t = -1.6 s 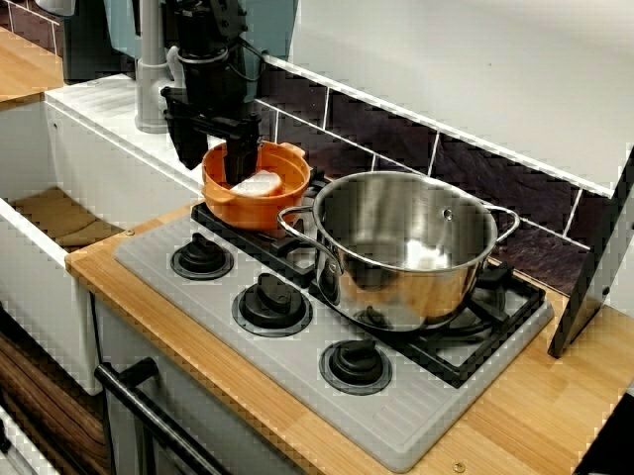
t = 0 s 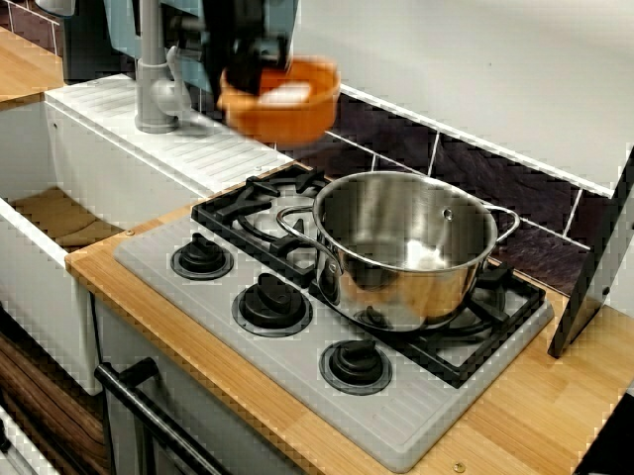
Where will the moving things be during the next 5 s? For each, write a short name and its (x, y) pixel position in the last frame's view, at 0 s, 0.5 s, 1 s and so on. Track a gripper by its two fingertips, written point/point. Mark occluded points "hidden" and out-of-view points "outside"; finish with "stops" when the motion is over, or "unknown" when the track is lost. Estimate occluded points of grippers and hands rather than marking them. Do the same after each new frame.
orange bowl with handles: (280, 99) (313, 117) (345, 135) (376, 139) (389, 116) (390, 107) (388, 105) (390, 109) (393, 119) (395, 111) (391, 100)
toy sushi piece: (284, 97) (317, 126) (349, 155) (381, 166) (394, 143) (395, 138) (393, 136) (394, 138) (398, 148) (400, 140) (398, 129)
black robot gripper: (222, 96)/(242, 95) (252, 112)/(270, 114) (281, 129)/(298, 132) (311, 132)/(325, 138) (325, 110)/(338, 115) (326, 99)/(340, 104) (323, 95)/(337, 100) (324, 99)/(338, 105) (327, 108)/(340, 113) (328, 101)/(342, 107) (325, 90)/(339, 96)

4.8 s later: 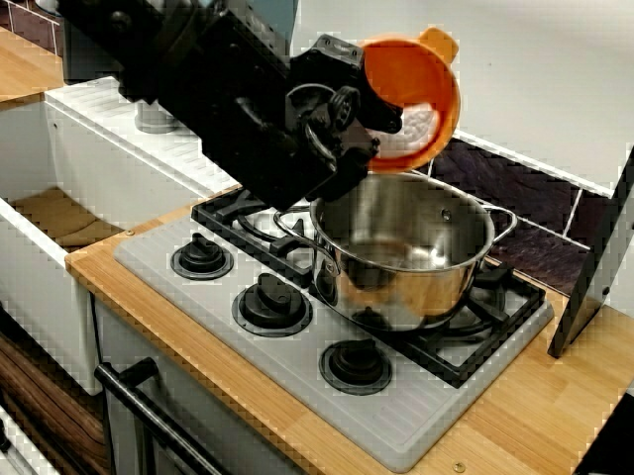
orange bowl with handles: (395, 104) (385, 95) (375, 86) (377, 70) (383, 85) (395, 86) (401, 96) (398, 89) (392, 63) (375, 46) (350, 45)
toy sushi piece: (401, 133) (393, 123) (385, 113) (384, 98) (384, 122) (396, 229) (367, 248) (354, 249) stops
black robot gripper: (329, 94)/(343, 100) (319, 85)/(333, 91) (310, 76)/(324, 82) (312, 61)/(326, 67) (321, 73)/(335, 79) (331, 73)/(345, 80) (336, 83)/(350, 89) (333, 78)/(346, 84) (328, 53)/(341, 59) (312, 39)/(326, 45) (288, 42)/(302, 47)

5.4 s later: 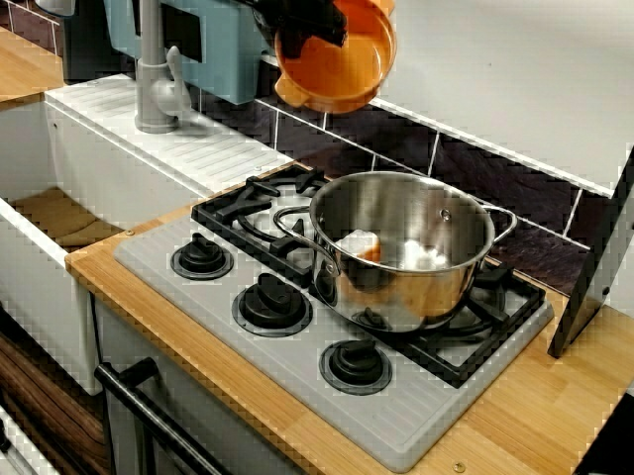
orange bowl with handles: (335, 53) (323, 61) (313, 70) (299, 84) (289, 107) (279, 130) (275, 153) (278, 173) (281, 184) stops
black robot gripper: (275, 51)/(290, 57) (265, 61)/(280, 67) (254, 73)/(269, 79) (243, 86)/(259, 92) (233, 108)/(250, 114) (224, 129)/(241, 136) (221, 152)/(237, 159) (223, 171)/(239, 178) (226, 182)/(243, 189) (227, 165)/(253, 174) (230, 136)/(269, 147)

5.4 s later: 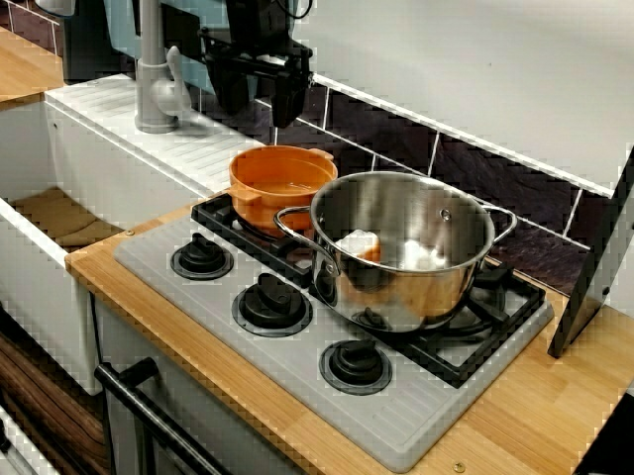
toy sushi piece: (356, 250) (356, 250) (356, 250) (356, 250) (356, 250) (356, 250) (356, 250) (347, 250) (333, 250) (327, 249) (327, 249)
stainless steel pot: (399, 249) (399, 249) (399, 249) (399, 249) (399, 249) (399, 249) (399, 249) (387, 247) (368, 243) (360, 241) (360, 241)
black robot gripper: (232, 112)/(281, 126) (250, 105)/(300, 118) (270, 108)/(320, 123) (301, 145)/(351, 165) (332, 183)/(381, 207) (357, 198)/(411, 223) (371, 210)/(425, 236) (347, 222)/(401, 247) (315, 233)/(368, 256) (311, 232)/(362, 254) (320, 225)/(370, 247)

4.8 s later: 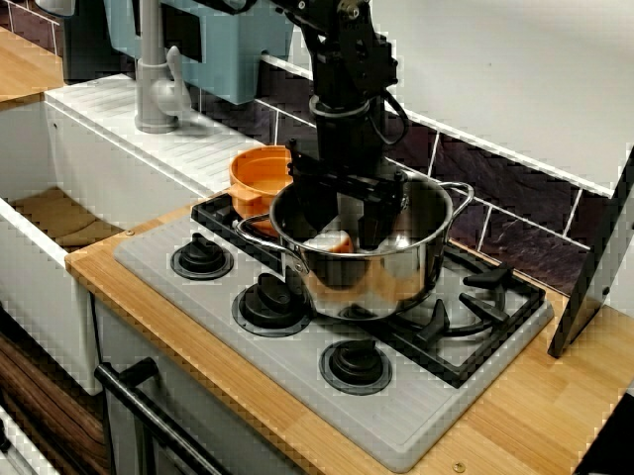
black robot gripper: (320, 227)/(369, 248) (319, 225)/(369, 246) (313, 231)/(362, 251) (307, 237)/(354, 256) (309, 238)/(346, 254) (326, 230)/(342, 235) (328, 213)/(338, 216) (313, 188)/(342, 196) (299, 163)/(346, 175) (269, 110)/(324, 119) (230, 65)/(283, 69)

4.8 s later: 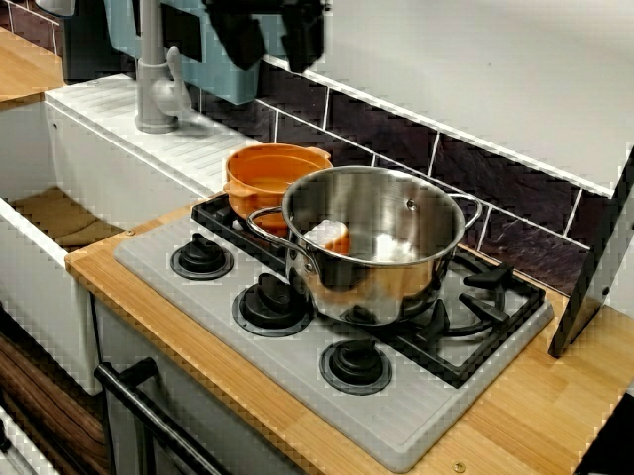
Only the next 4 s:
orange bowl with handles: (278, 188) (278, 188) (278, 188) (278, 188) (278, 188) (277, 187) (269, 183) (269, 142) (269, 101)
black robot gripper: (246, 66)/(300, 70) (207, 63)/(258, 68) (202, 92)/(251, 100) (207, 128)/(253, 140) (211, 158)/(251, 169) (217, 176)/(242, 182) (216, 172)/(233, 177) (214, 131)/(234, 134) (212, 89)/(235, 91)

